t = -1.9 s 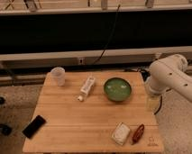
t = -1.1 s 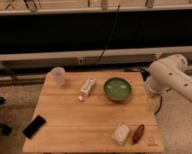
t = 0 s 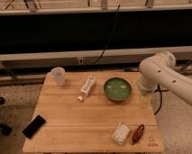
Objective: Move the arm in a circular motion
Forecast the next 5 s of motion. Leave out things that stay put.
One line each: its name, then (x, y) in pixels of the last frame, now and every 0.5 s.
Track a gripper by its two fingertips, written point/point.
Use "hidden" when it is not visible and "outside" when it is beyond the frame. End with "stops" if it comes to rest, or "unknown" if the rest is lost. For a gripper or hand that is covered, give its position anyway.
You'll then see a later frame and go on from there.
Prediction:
robot's right gripper: (141, 107)/(135, 86) (131, 102)/(125, 82) (125, 97)/(119, 79) (122, 95)/(115, 77) (116, 93)/(109, 76) (109, 96)/(102, 79) (110, 101)/(102, 83) (111, 100)/(103, 82) (112, 99)/(104, 81) (107, 100)/(99, 82) (109, 99)/(101, 82)

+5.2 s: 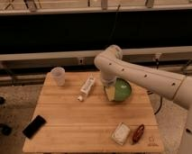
robot's right gripper: (108, 99)/(100, 82) (108, 99)/(100, 82) (108, 99)/(99, 83) (108, 99)/(99, 83) (108, 100)/(99, 83) (108, 100)/(98, 84) (108, 100)/(97, 85) (108, 100)/(97, 85) (108, 100)/(96, 86) (109, 100)/(95, 86) (109, 100)/(94, 87)

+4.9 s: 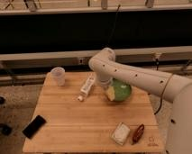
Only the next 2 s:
robot's right gripper: (109, 100)/(95, 87) (108, 100)/(94, 88) (108, 99)/(93, 88) (109, 99)/(93, 90) (109, 99)/(92, 91)

